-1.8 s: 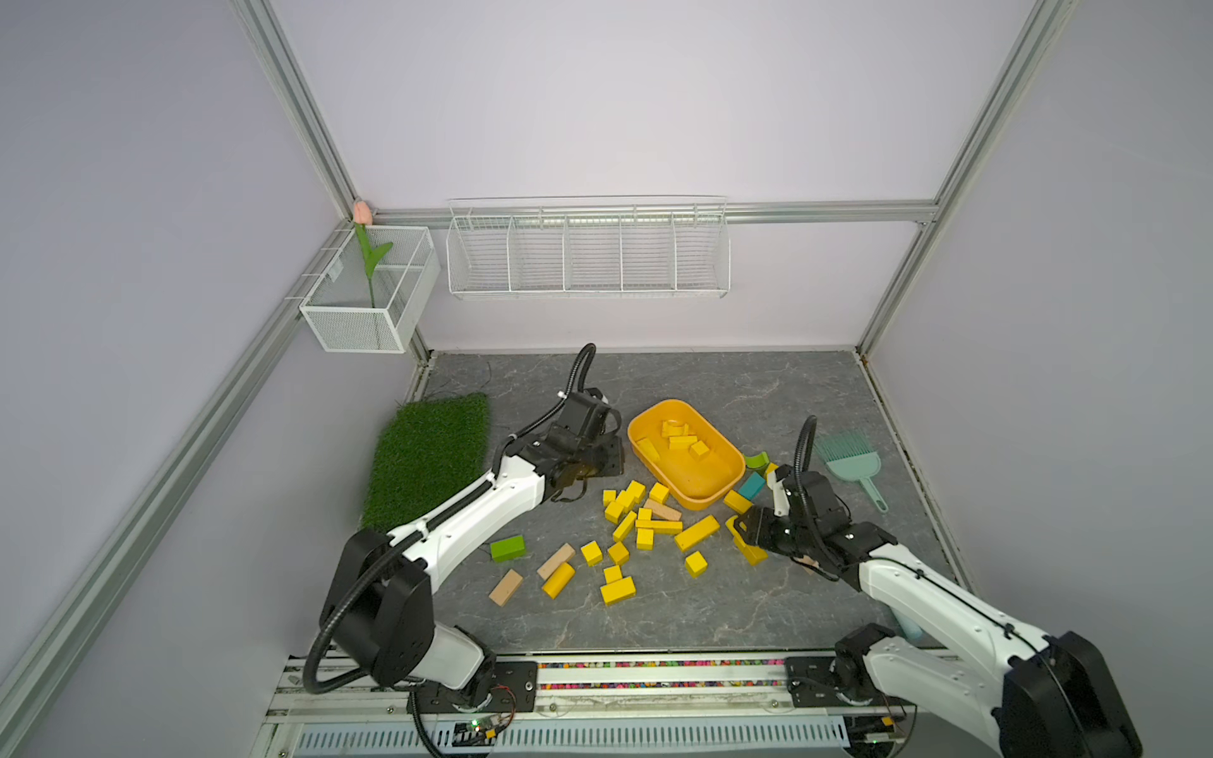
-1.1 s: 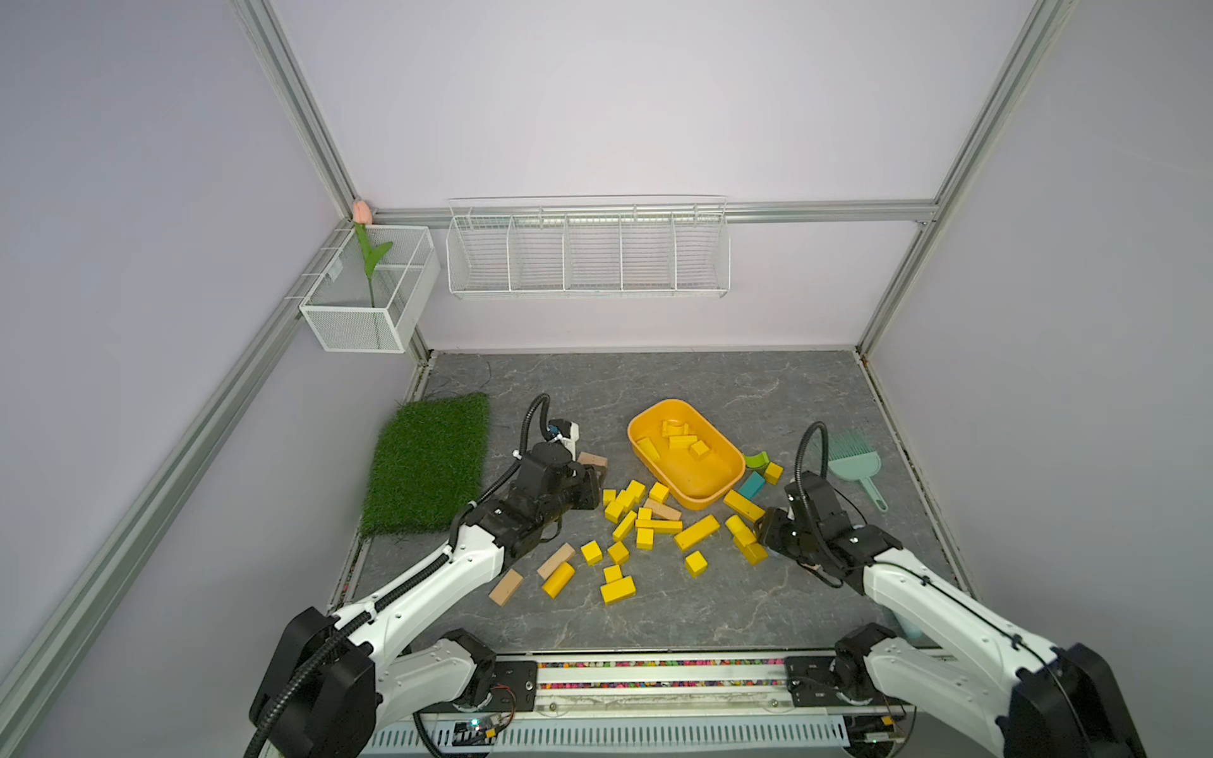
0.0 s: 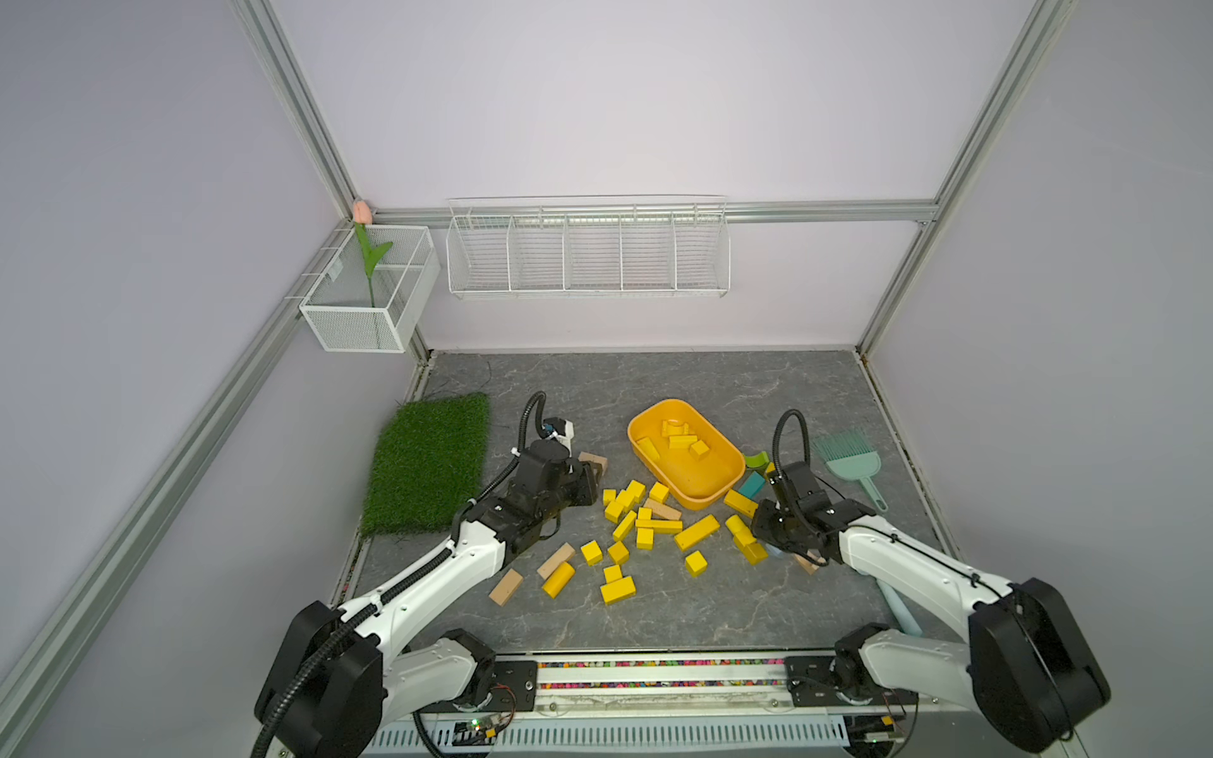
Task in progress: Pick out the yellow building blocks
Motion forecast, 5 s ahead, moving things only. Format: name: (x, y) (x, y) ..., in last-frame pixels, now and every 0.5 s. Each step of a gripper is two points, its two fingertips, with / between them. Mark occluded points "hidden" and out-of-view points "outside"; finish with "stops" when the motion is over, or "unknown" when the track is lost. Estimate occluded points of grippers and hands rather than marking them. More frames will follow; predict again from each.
robot's right gripper: (753, 525)/(766, 531) (754, 522)/(766, 527) (730, 472)/(743, 476) (706, 451)/(718, 454) (702, 453)/(714, 456) (697, 444)/(709, 447) (694, 445)/(710, 449) (726, 411)/(744, 416) (771, 442)/(789, 449) (765, 463)/(787, 472) (767, 475)/(781, 481)

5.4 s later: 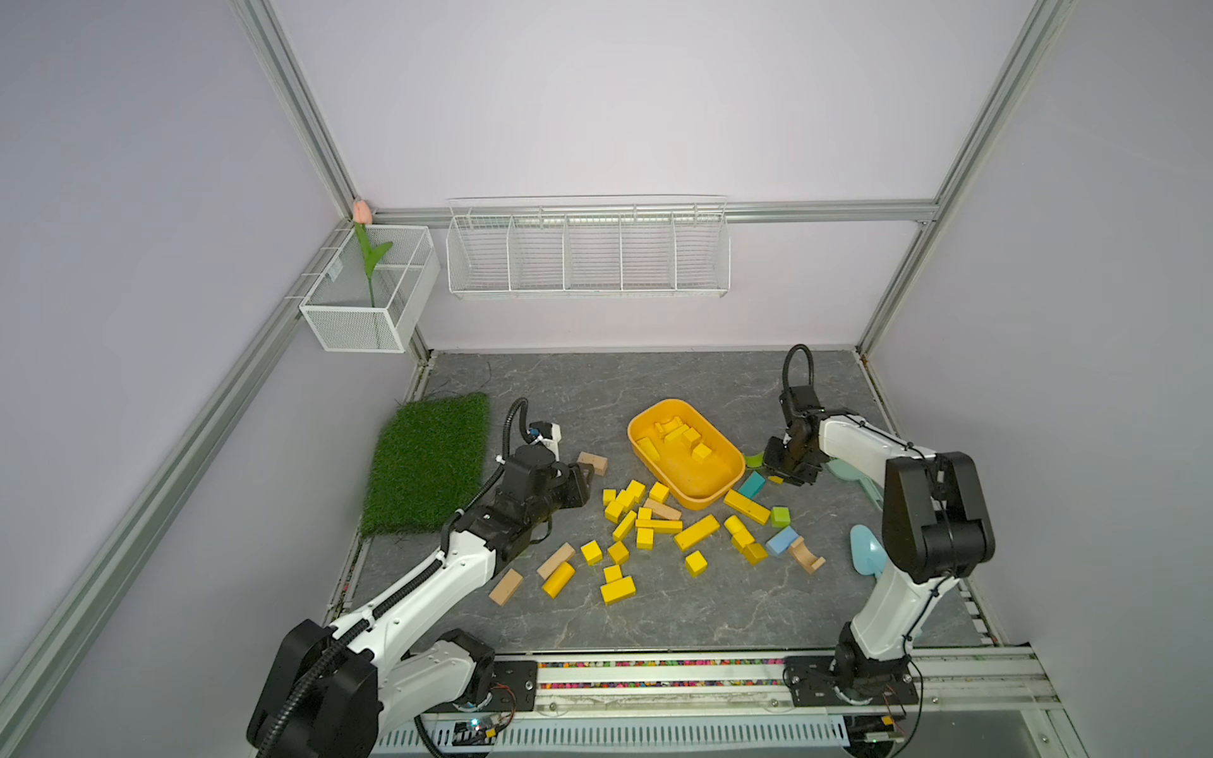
small yellow cube: (775, 474) hidden hidden hidden hidden hidden hidden (697, 442) stops
robot's right gripper: (769, 473)/(782, 478) (744, 442)/(758, 445) (708, 457)/(722, 461) (701, 464)/(713, 467) (699, 458)/(712, 462) (703, 456)/(716, 459) (704, 454)/(719, 459) (698, 444)/(712, 449) (699, 437)/(714, 443) (737, 460)/(753, 463) (757, 542)/(781, 548)

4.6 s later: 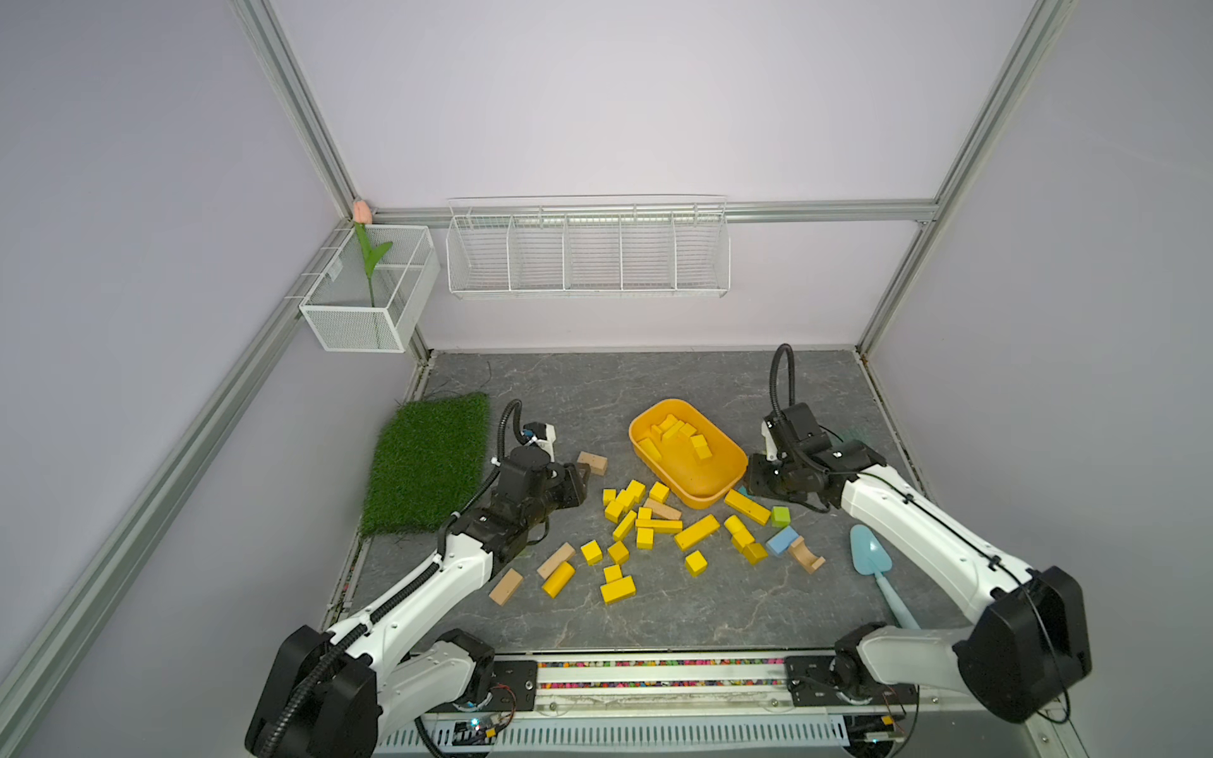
short yellow block: (754, 553) (754, 553) (754, 553) (754, 553) (756, 555) (759, 558) (762, 561) (766, 565) (766, 550) (746, 511) (718, 474)
robot's right gripper: (743, 481)/(761, 484) (757, 550)/(782, 559) (747, 554)/(772, 569) (741, 551)/(767, 567) (741, 549)/(766, 565) (746, 551)/(769, 566) (753, 554)/(773, 567) (757, 561)/(776, 572) (760, 557)/(775, 564) (741, 479)/(755, 485) (707, 473)/(720, 478)

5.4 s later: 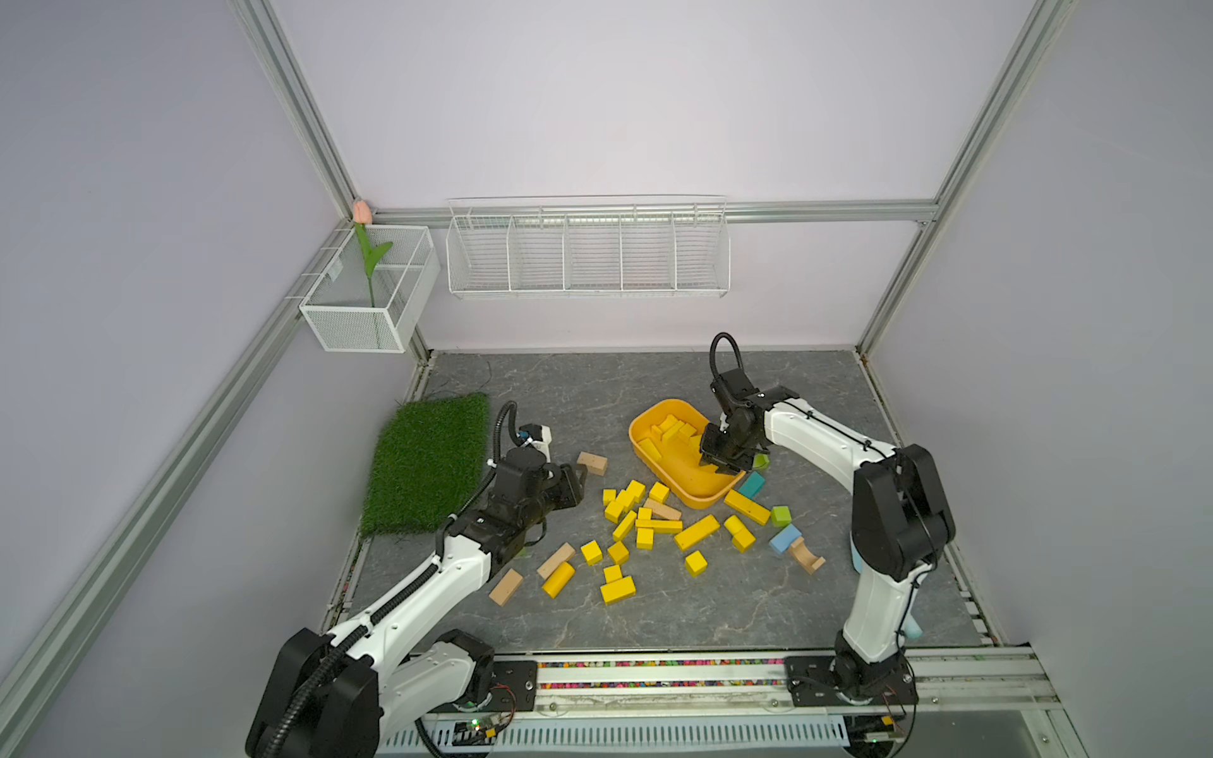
robot's right gripper: (701, 464)/(714, 469) (709, 473)/(722, 479) (704, 462)/(716, 468) (704, 460)/(716, 465) (692, 444)/(710, 452) (701, 431)/(719, 439) (739, 477)/(774, 484) (734, 496)/(776, 498) (744, 513)/(766, 513) stops

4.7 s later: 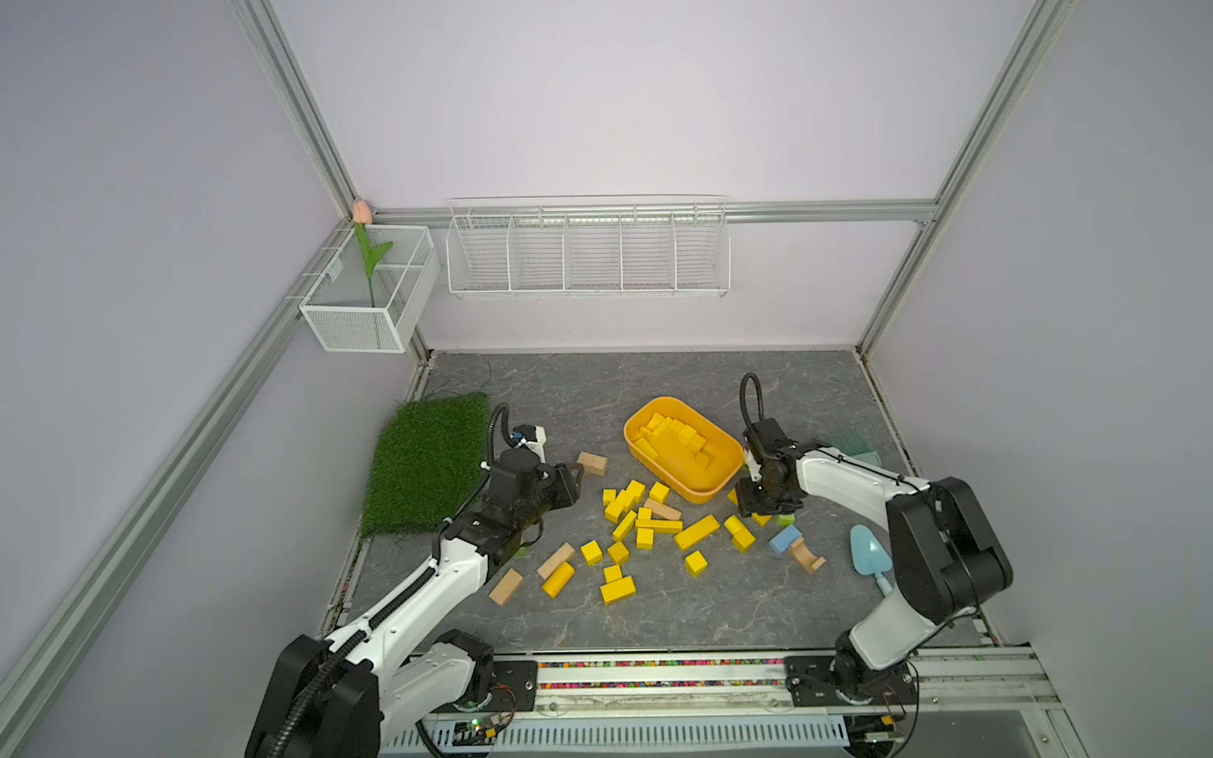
long yellow block: (749, 508) (752, 512) (754, 508) (750, 491) (727, 470) (719, 467) (715, 469) stops
robot's right gripper: (740, 510)/(766, 508) (744, 518)/(761, 517) (748, 523)/(762, 523) (738, 486)/(751, 488) (715, 464)/(726, 473) (708, 457)/(719, 466) (704, 469)/(714, 478) (699, 460)/(714, 472) (700, 450)/(718, 463) (721, 475)/(746, 482) (714, 523)/(739, 520)

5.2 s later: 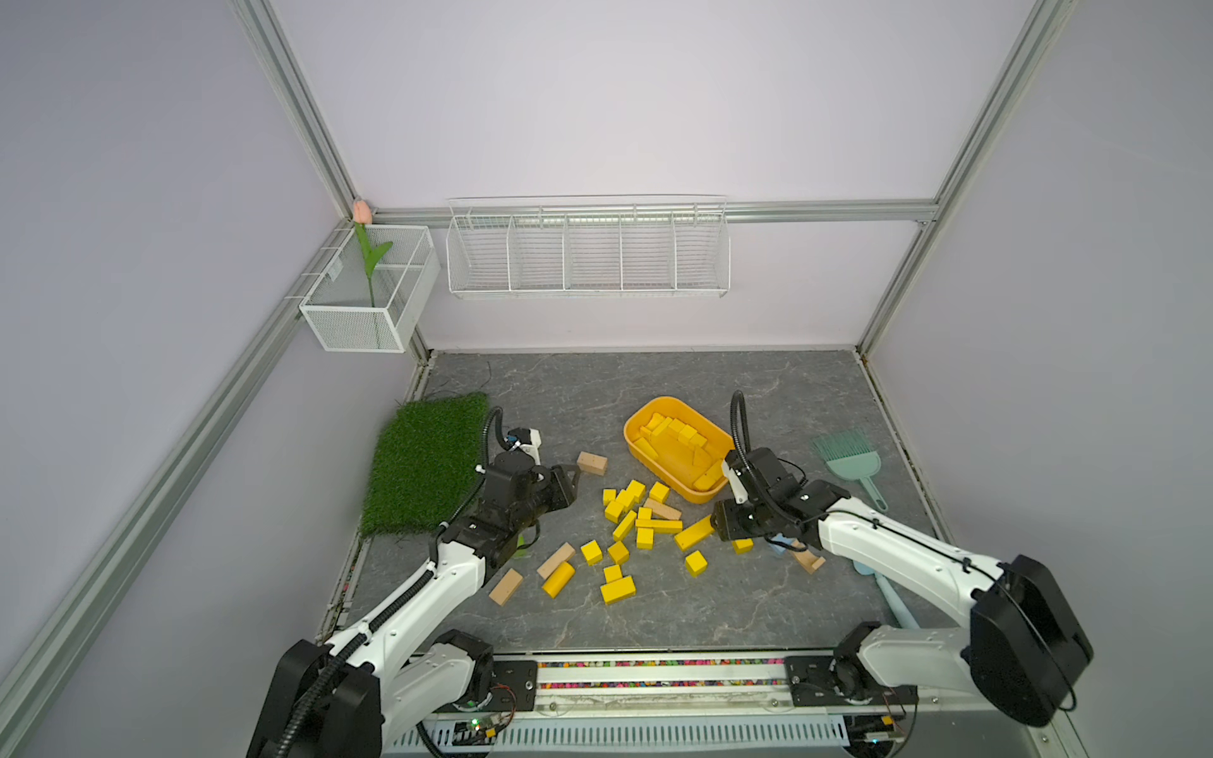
robot's left gripper: (558, 476)/(578, 470) (558, 476)/(578, 470) (552, 475)/(573, 468) (547, 506)/(572, 497) (554, 561)/(577, 534) (536, 581)/(563, 546) (537, 584)/(565, 549) (550, 579)/(578, 545) (548, 581)/(577, 551) (557, 579)/(593, 559) (559, 586)/(595, 575)

